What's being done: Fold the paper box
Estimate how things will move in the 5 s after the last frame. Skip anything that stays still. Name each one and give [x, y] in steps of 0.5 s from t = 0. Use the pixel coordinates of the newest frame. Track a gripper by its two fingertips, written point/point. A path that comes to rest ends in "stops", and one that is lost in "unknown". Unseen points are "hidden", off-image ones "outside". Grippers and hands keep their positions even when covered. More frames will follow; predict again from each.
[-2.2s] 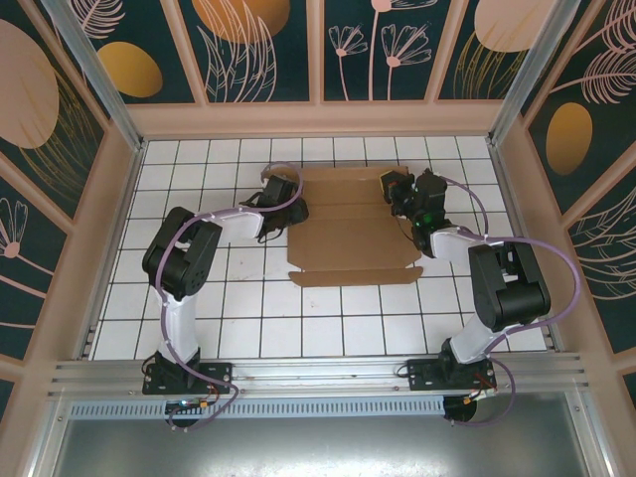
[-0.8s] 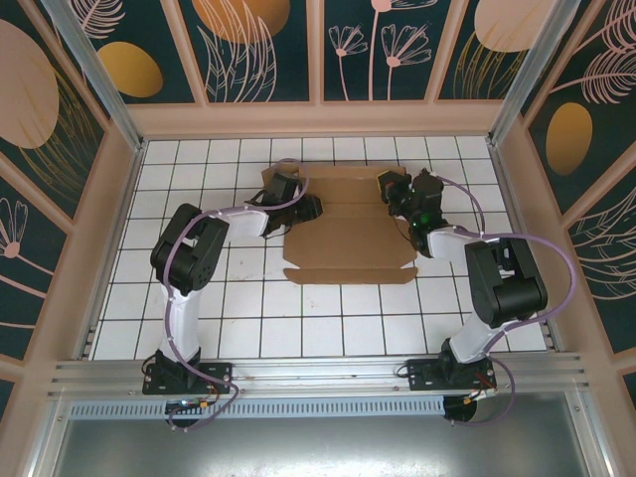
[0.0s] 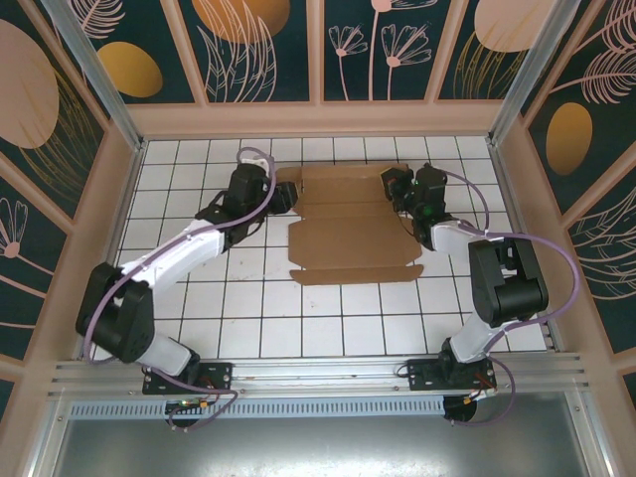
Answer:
robot's left gripper: [276, 190]/[292, 188] [246, 174]/[263, 175] [267, 173]/[280, 178] [275, 183]/[276, 183] [288, 184]/[289, 184] [291, 187]/[302, 185] [236, 156]/[257, 154] [247, 175]/[263, 179] [281, 190]/[293, 197] [286, 184]/[299, 192] [290, 189]/[301, 200]
robot's right gripper: [383, 174]/[383, 174] [381, 171]/[381, 171] [381, 171]/[381, 171] [381, 170]/[381, 170] [385, 168]/[385, 169] [386, 169]/[386, 169] [385, 162]/[385, 164] stops

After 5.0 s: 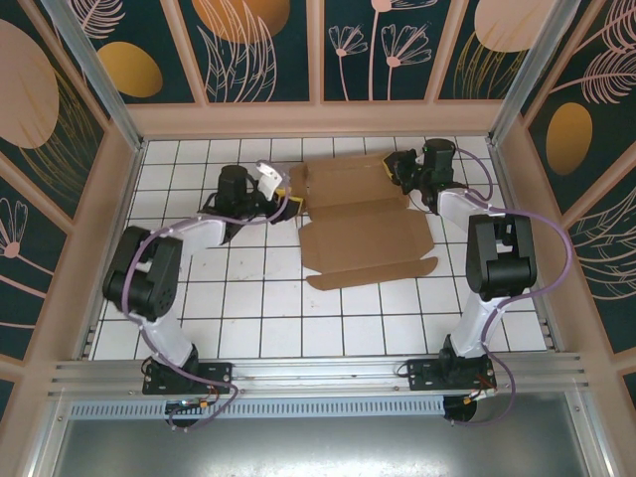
brown cardboard box: [362, 220] [359, 220] [362, 225] [367, 233] [371, 239] [375, 240] [380, 238] [382, 236] [381, 231] [376, 233] [363, 242]
robot's left gripper: [291, 189]/[301, 200] [254, 169]/[265, 175] [282, 179]/[290, 183] [296, 189]/[302, 194] [292, 194]/[299, 200] [299, 205]/[306, 210] [309, 212]/[317, 217] [313, 211]/[324, 215] [320, 214]/[332, 216] [323, 215]/[329, 215] [318, 203]/[323, 205]
robot's right gripper: [384, 162]/[385, 165] [384, 162]/[385, 165] [380, 164]/[381, 167] [378, 166]/[380, 169] [378, 178]/[379, 181] [379, 178]/[380, 181] [381, 182]/[382, 185] [384, 177]/[385, 180] [387, 175]/[388, 177] [389, 175]/[390, 178] [382, 168]/[384, 177]

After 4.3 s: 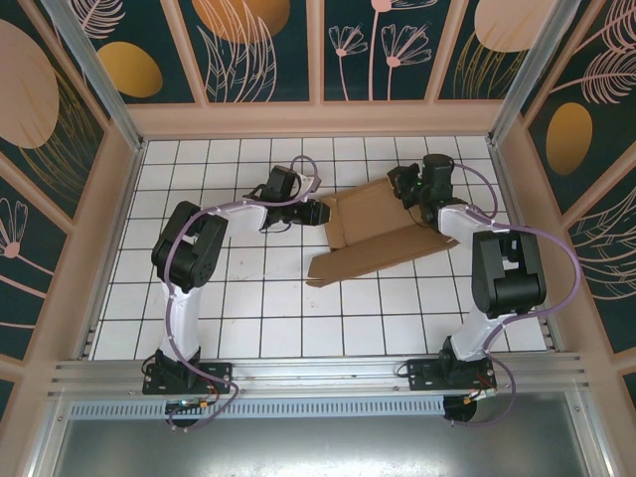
brown cardboard box: [381, 231] [368, 239] [355, 247] [343, 255] [345, 253] [342, 252] [341, 255] [332, 254] [330, 255] [326, 254] [324, 253]
robot's left gripper: [323, 215]/[330, 216] [324, 211]/[330, 212] [309, 198]/[314, 200] [302, 200]/[304, 200] [300, 201]/[300, 201] [296, 200]/[296, 200] [288, 209]/[299, 211] [277, 209]/[295, 213] [276, 211]/[283, 211] [277, 208]/[278, 208] [272, 214]/[289, 216]
robot's right gripper: [388, 174]/[389, 177] [386, 170]/[387, 174] [378, 171]/[382, 184] [360, 156]/[369, 162] [331, 180]/[348, 181] [330, 181]/[347, 180] [327, 187]/[344, 186] [315, 189]/[330, 185] stops

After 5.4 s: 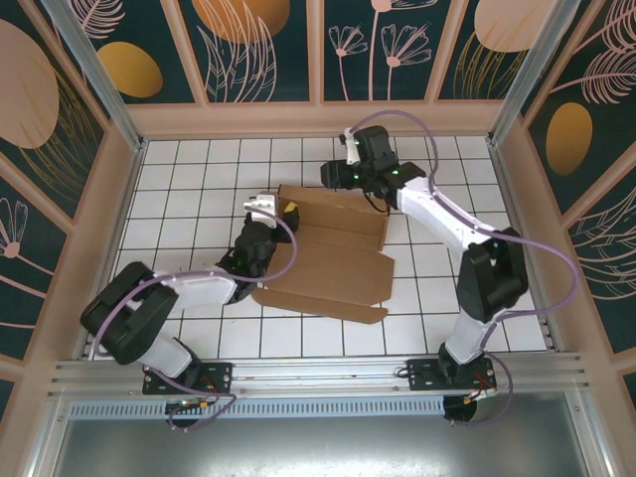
robot's left gripper: [269, 202]/[291, 204] [241, 175]/[268, 173] [261, 191]/[284, 190] [271, 193]/[281, 190] [271, 195]/[283, 191] [245, 195]/[269, 192] [238, 209]/[260, 209] [255, 226]/[276, 228] [271, 211]/[274, 211] [272, 209]/[274, 209] [263, 213]/[283, 213]
robot's right gripper: [325, 173]/[345, 171] [366, 183]/[387, 187] [373, 195]/[395, 202] [377, 211]/[390, 217] [378, 209]/[391, 214] [380, 202]/[396, 208] [346, 159]/[366, 161] [314, 172]/[334, 171] [301, 174]/[320, 173] [295, 180]/[312, 179] [307, 173]/[327, 172]

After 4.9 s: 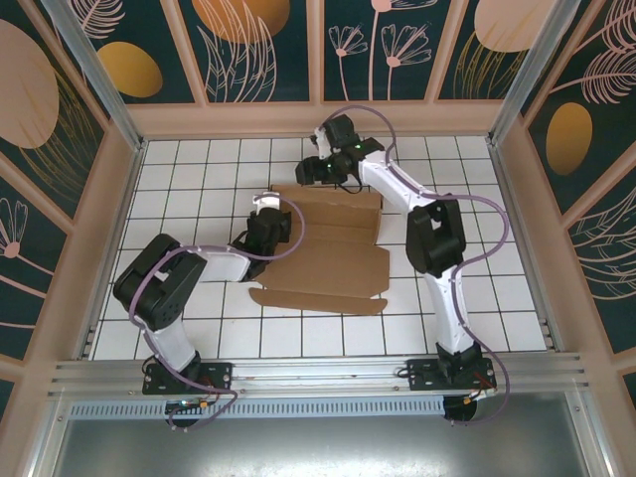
brown cardboard box: [322, 250] [322, 250] [322, 250] [322, 250] [323, 250] [325, 250] [327, 239] [330, 225] [332, 213] [327, 211] [326, 204]
robot's left gripper: [265, 212]/[282, 212] [252, 212]/[272, 211] [245, 169]/[270, 164] [257, 192]/[274, 187] [260, 196]/[277, 189] [251, 174]/[272, 167] [250, 175]/[271, 169] [233, 148]/[256, 141] [226, 149]/[251, 142] [229, 185]/[252, 178] [219, 188]/[242, 181]
robot's right gripper: [301, 178]/[320, 177] [359, 151]/[382, 154] [372, 176]/[393, 181] [374, 199]/[390, 204] [375, 203]/[392, 208] [376, 191]/[376, 191] [377, 187]/[377, 187] [390, 199]/[393, 200] [349, 248]/[360, 250] [357, 191]/[382, 188] [368, 208]/[379, 208]

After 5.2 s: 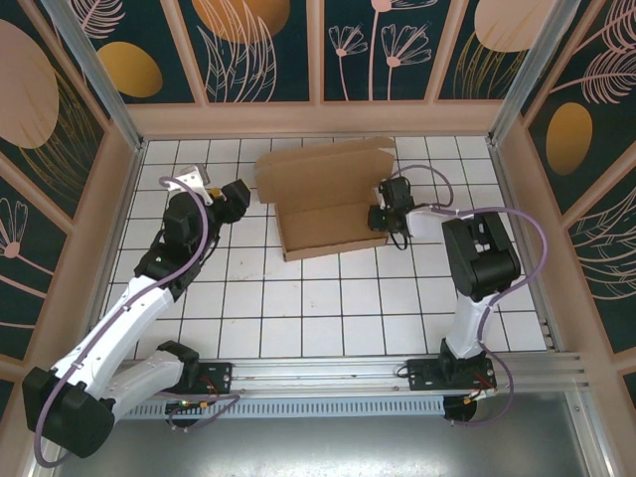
brown cardboard box: [328, 198] [322, 205] [322, 209] [321, 213] [321, 216] [321, 216] [314, 214] [312, 214] [316, 215] [322, 204] [319, 198]
robot's left gripper: [218, 189]/[240, 181] [243, 214]/[263, 208] [240, 236]/[261, 230] [218, 211]/[241, 202] [205, 177]/[224, 161] [221, 169]/[233, 156] [234, 166]/[242, 155] [252, 184]/[259, 173] [267, 191]/[274, 181] [244, 183]/[258, 170] [222, 174]/[244, 175]
robot's right gripper: [373, 219]/[380, 219] [362, 244]/[371, 246] [362, 249]/[374, 250] [380, 211]/[400, 206] [383, 208]/[399, 195] [379, 194]/[392, 181] [380, 186]/[380, 186] [365, 185]/[366, 185] [366, 182]/[367, 182] [385, 181]/[385, 181] [377, 182]/[377, 182]

